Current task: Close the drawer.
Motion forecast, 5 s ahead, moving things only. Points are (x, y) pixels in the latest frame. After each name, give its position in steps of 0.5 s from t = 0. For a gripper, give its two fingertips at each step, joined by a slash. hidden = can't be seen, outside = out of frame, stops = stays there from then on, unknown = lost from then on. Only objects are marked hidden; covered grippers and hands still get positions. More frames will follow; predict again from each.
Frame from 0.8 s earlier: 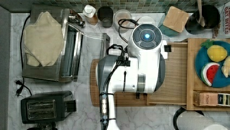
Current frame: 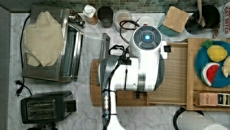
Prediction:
wooden drawer: (168, 73) (168, 73) (168, 73) (168, 73) (168, 73) (168, 73) (169, 73) (174, 73) (190, 73) (197, 73) (201, 74)
gripper: (140, 62)/(137, 59) (136, 61)/(133, 59) (133, 63)/(130, 62) (130, 67)/(127, 66) (131, 68)/(129, 67) (134, 66)/(132, 65) (137, 66)/(134, 66) (142, 67)/(139, 67) (157, 67)/(154, 67) (178, 68)/(174, 68) (177, 68)/(174, 68)

